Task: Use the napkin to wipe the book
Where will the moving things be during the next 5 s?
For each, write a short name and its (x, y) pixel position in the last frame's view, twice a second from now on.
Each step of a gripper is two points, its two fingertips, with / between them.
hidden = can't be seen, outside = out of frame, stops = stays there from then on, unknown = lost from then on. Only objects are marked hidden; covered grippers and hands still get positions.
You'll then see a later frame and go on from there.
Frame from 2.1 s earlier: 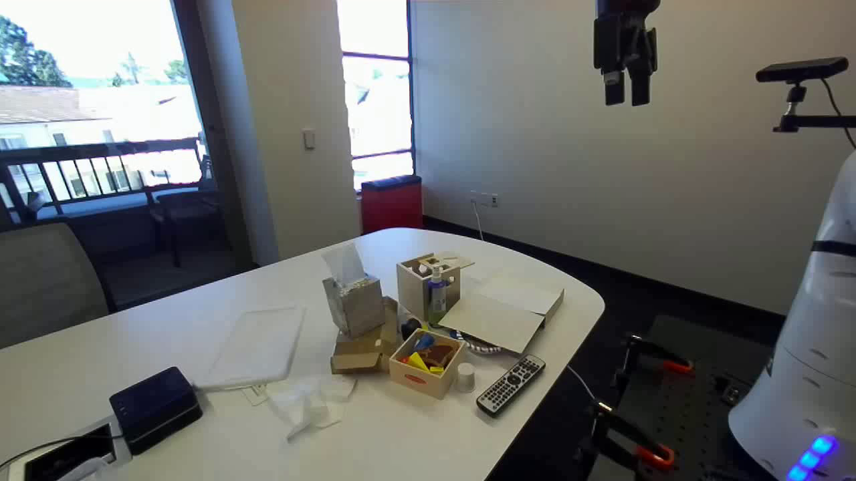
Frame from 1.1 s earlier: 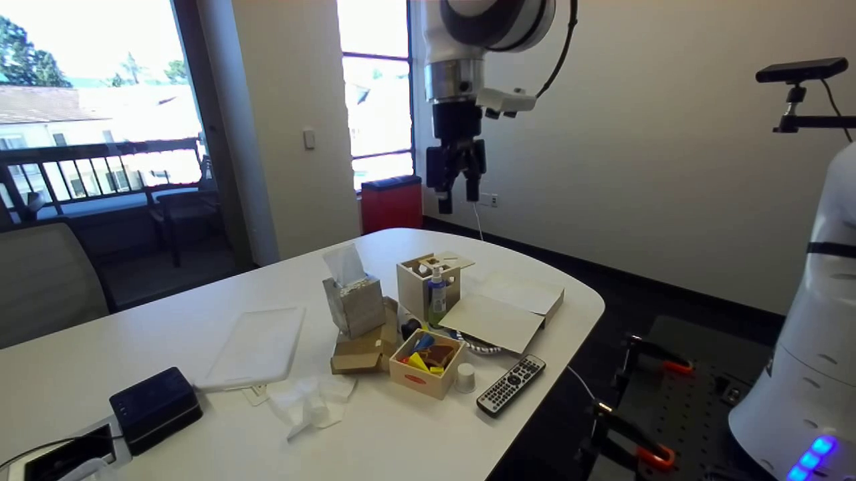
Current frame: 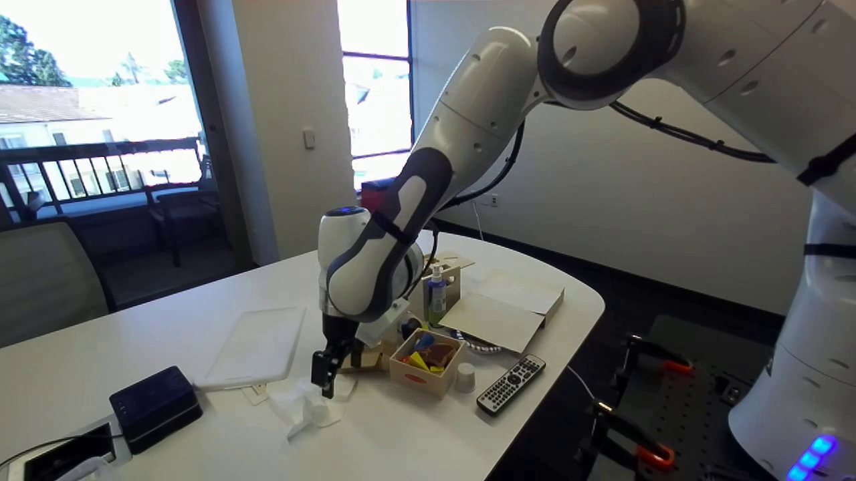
white napkin: (309, 405) (309, 404) (302, 398) (301, 385) (321, 343) (367, 287) (411, 249) (456, 231) (488, 255) (498, 267) (506, 277)
gripper: (354, 365)/(329, 392) (324, 392)/(297, 421) (313, 398)/(295, 419) (307, 398)/(304, 402) (315, 343)/(312, 345) (369, 280)/(365, 281) (415, 240)/(412, 241) (467, 219)/(464, 219) (492, 250)/(489, 251) (502, 261)/(499, 262) (509, 269)/(506, 269)

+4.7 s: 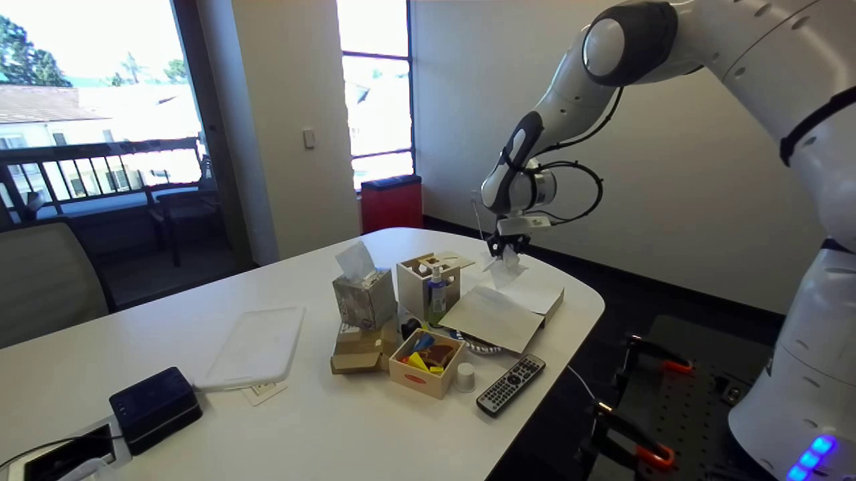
white napkin: (504, 270) (507, 282) (515, 285) (511, 287) (496, 291) (507, 289) (519, 286) (514, 288) (506, 291) (512, 294) (523, 289)
gripper: (507, 263)/(504, 263) (508, 278)/(505, 278) (513, 285)/(510, 285) (514, 285)/(511, 286) (491, 294)/(488, 294) (509, 292)/(506, 292) (520, 285)/(516, 286) (530, 288)/(527, 289) (508, 294)/(505, 295) (514, 302)/(510, 302) (529, 288)/(525, 289)

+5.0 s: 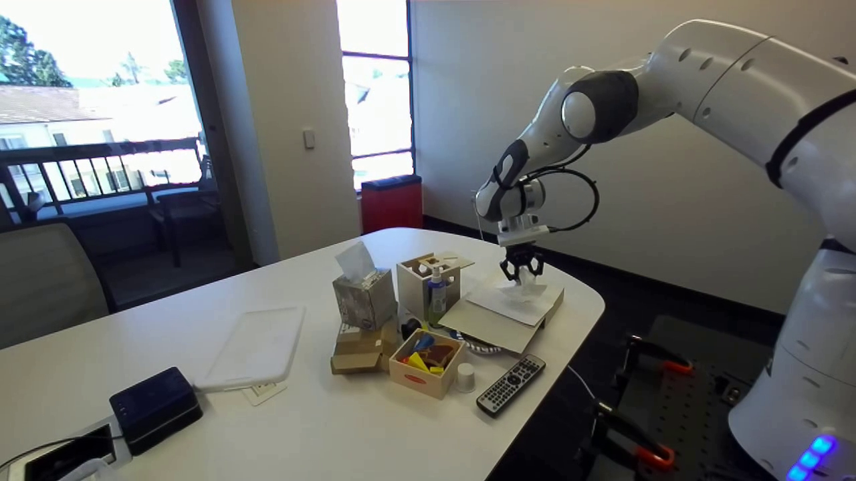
white napkin: (523, 289) (536, 286) (538, 288) (532, 291) (515, 293) (526, 296) (539, 292) (554, 295) (555, 297) (538, 292) (518, 282)
open book: (503, 311) (503, 311) (503, 311) (503, 311) (503, 311) (503, 311) (503, 311) (501, 311) (495, 309) (486, 307) (487, 306)
gripper: (529, 288)/(525, 289) (541, 285)/(537, 286) (549, 291)/(546, 292) (536, 296)/(532, 296) (514, 298)/(511, 299) (530, 303)/(526, 304) (544, 295)/(541, 296) (560, 298)/(556, 299) (561, 304)/(558, 304) (542, 303)/(538, 303) (525, 284)/(521, 284)

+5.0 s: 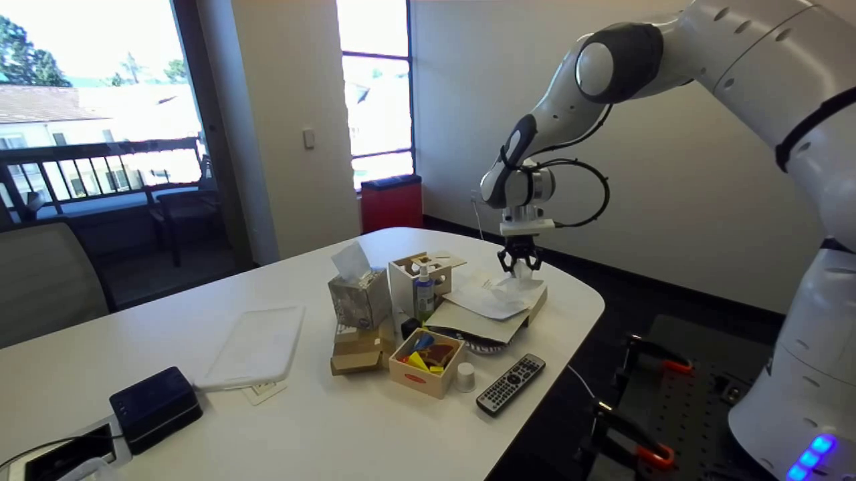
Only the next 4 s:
white napkin: (518, 282) (476, 267) (419, 279) (387, 332) (375, 363) (373, 383) (372, 404) stops
gripper: (525, 284)/(521, 284) (481, 261)/(478, 262) (420, 278)/(416, 279) (384, 331)/(381, 333) (382, 366)/(380, 369) (375, 372)/(367, 380) (368, 344)/(350, 360) (359, 293)/(339, 307) (369, 253)/(346, 266)

